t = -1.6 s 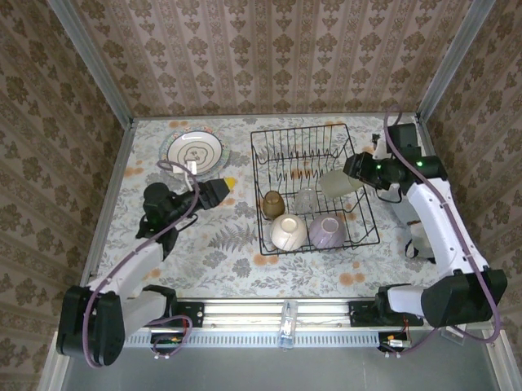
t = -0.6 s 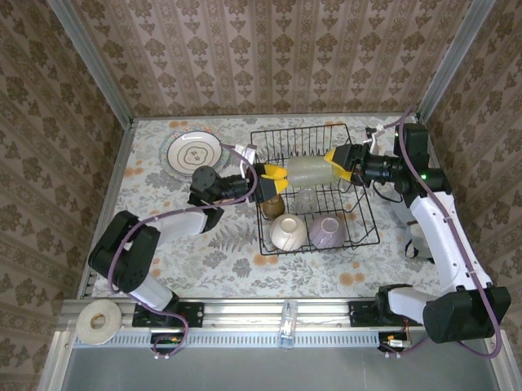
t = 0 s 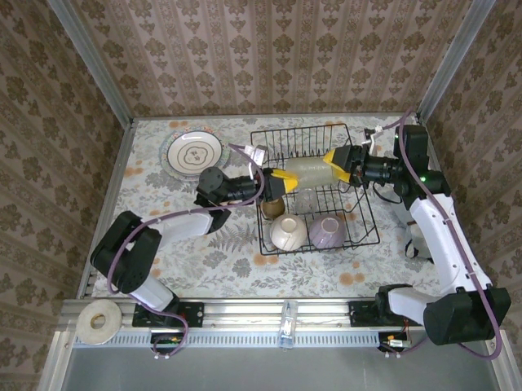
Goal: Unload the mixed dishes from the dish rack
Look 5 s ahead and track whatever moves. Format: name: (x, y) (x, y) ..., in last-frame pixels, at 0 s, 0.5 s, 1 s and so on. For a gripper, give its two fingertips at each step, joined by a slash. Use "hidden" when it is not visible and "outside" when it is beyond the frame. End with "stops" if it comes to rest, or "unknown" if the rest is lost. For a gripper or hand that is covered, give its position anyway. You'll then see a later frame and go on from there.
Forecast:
pale green tumbler: (312, 173) (278, 173) (245, 173) (212, 173) (210, 181) (217, 180) (223, 178) (226, 180) stops
robot's left gripper: (297, 179)/(297, 183) (296, 178)/(296, 178) (272, 173)/(272, 173) (216, 184)/(217, 184) (214, 191)/(214, 191) (224, 182)/(224, 182) (232, 176)/(232, 176) (235, 178)/(235, 178) (234, 178)/(239, 179) (229, 166)/(239, 169) (207, 154)/(238, 163)
robot's right gripper: (326, 159)/(331, 167) (325, 156)/(331, 168) (337, 154)/(354, 164) (336, 154)/(352, 164) (333, 157)/(350, 167) (334, 170)/(352, 180) (334, 177)/(352, 186) (332, 182)/(350, 192) (329, 185)/(346, 195) stops

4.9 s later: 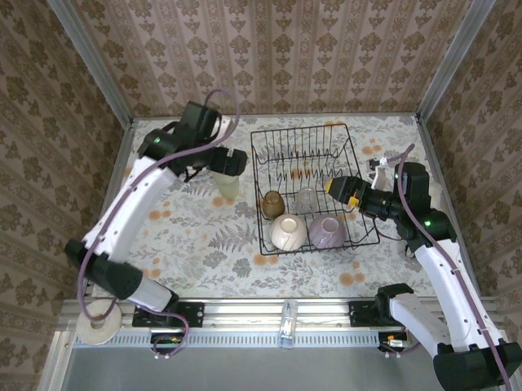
clear glass: (306, 202) (306, 202) (306, 202) (306, 202) (306, 202) (306, 202) (305, 200) (305, 194) (304, 188) (298, 184) (290, 181)
robot's left gripper: (208, 153)/(239, 162) (187, 174)/(217, 180) (198, 185)/(223, 194) (199, 188)/(223, 197) (199, 189)/(223, 198) (200, 189)/(224, 196) (203, 189)/(226, 195) (207, 190)/(229, 196) (223, 195)/(238, 200) (254, 198)/(261, 201) (274, 183)/(277, 186)
robot's right gripper: (327, 186)/(344, 195) (317, 188)/(335, 197) (297, 196)/(324, 200) (294, 205)/(323, 206) (297, 206)/(321, 205) (300, 205)/(314, 204) (299, 200)/(313, 200) (302, 202)/(315, 203) (305, 190)/(316, 195) (296, 181)/(303, 188) (293, 180)/(298, 187)

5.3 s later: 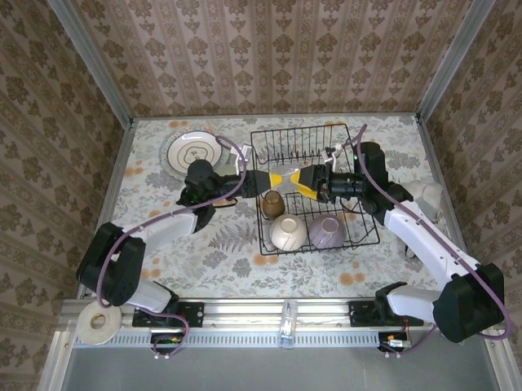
clear glass: (286, 179) (286, 174) (283, 170) (269, 168) (235, 170) (194, 196) (188, 203) (193, 196) (196, 191) (200, 185) (202, 184)
robot's left gripper: (280, 179)/(281, 179) (284, 173)/(283, 173) (286, 171)/(286, 171) (282, 172)/(282, 172) (250, 169)/(250, 169) (197, 195)/(198, 195) (190, 213)/(190, 213) (198, 202)/(199, 201) (202, 193)/(202, 193) (206, 189)/(206, 189) (208, 183)/(210, 182)
robot's right gripper: (293, 180)/(297, 187) (292, 178)/(296, 185) (292, 178)/(297, 187) (297, 175)/(305, 185) (299, 178)/(308, 186) (298, 179)/(308, 188) (297, 187)/(308, 195) (297, 193)/(310, 199) (297, 196)/(311, 202) (301, 201)/(315, 205) (305, 204)/(319, 208)

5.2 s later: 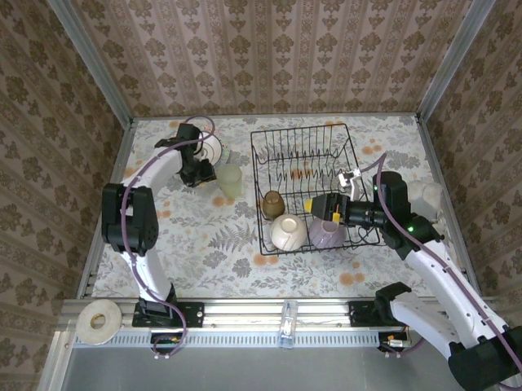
robot's left gripper: (205, 182)/(212, 180) (198, 177)/(210, 173) (181, 172)/(208, 162) (166, 186)/(194, 183) (193, 193)/(215, 202) (202, 199)/(223, 210) stops
robot's right gripper: (306, 205)/(319, 210) (308, 208)/(321, 212) (304, 207)/(319, 213) (283, 205)/(306, 208) (268, 206)/(294, 206) (261, 205)/(285, 203) (263, 203)/(285, 201) (269, 206)/(291, 204) stops

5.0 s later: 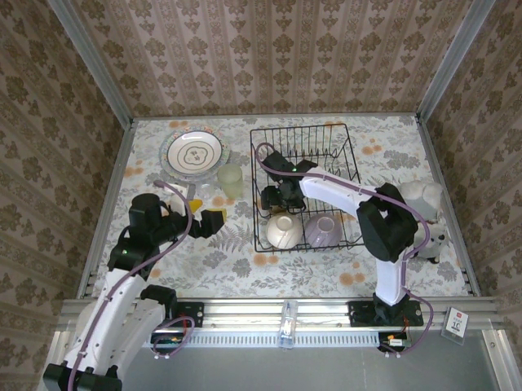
amber glass: (277, 204) (278, 204) (279, 201) (280, 204) (279, 203) (278, 202) (280, 200) (292, 184) (293, 175) (288, 176) (288, 177)
robot's left gripper: (203, 202)/(224, 211) (203, 202)/(224, 211) (203, 202)/(224, 211) (203, 202)/(224, 211) (203, 202)/(224, 211) (203, 203)/(224, 210) (203, 203)/(224, 210) (208, 196)/(227, 202) (247, 198)/(256, 207) (263, 192)/(269, 202) (274, 187)/(280, 197)
robot's right gripper: (269, 205)/(289, 204) (271, 205)/(289, 205) (273, 201)/(289, 201) (273, 207)/(294, 206) (272, 204)/(298, 204) (268, 198)/(293, 197) (272, 198)/(288, 197) (286, 183)/(301, 186) (292, 168)/(301, 177) (290, 169)/(295, 179) (291, 170)/(295, 181)

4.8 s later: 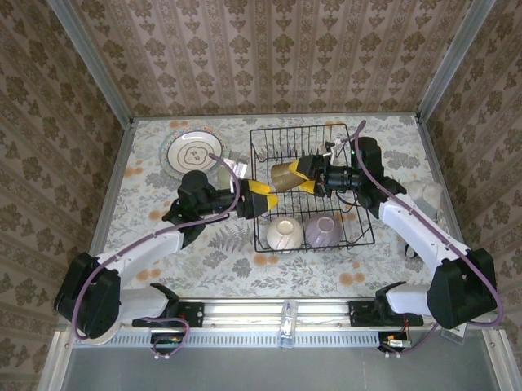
amber glass: (288, 177) (288, 178) (288, 178) (274, 185) (259, 192) (244, 203) (228, 220) (226, 210) (224, 206) (222, 202) (222, 200)
robot's left gripper: (271, 189)/(277, 199) (276, 182)/(283, 191) (285, 180)/(287, 183) (288, 180)/(288, 180) (275, 188)/(276, 188) (246, 213)/(246, 213) (234, 225)/(235, 225) (236, 212)/(237, 213) (233, 212)/(234, 212) (232, 205)/(233, 205) (229, 204)/(235, 206)
robot's right gripper: (291, 169)/(295, 180) (292, 171)/(296, 181) (292, 171)/(295, 182) (293, 170)/(296, 180) (300, 170)/(305, 186) (304, 181)/(307, 199) (304, 187)/(311, 204) (304, 203)/(320, 215) (301, 203)/(318, 213) (308, 206)/(329, 214) (314, 210)/(339, 218)

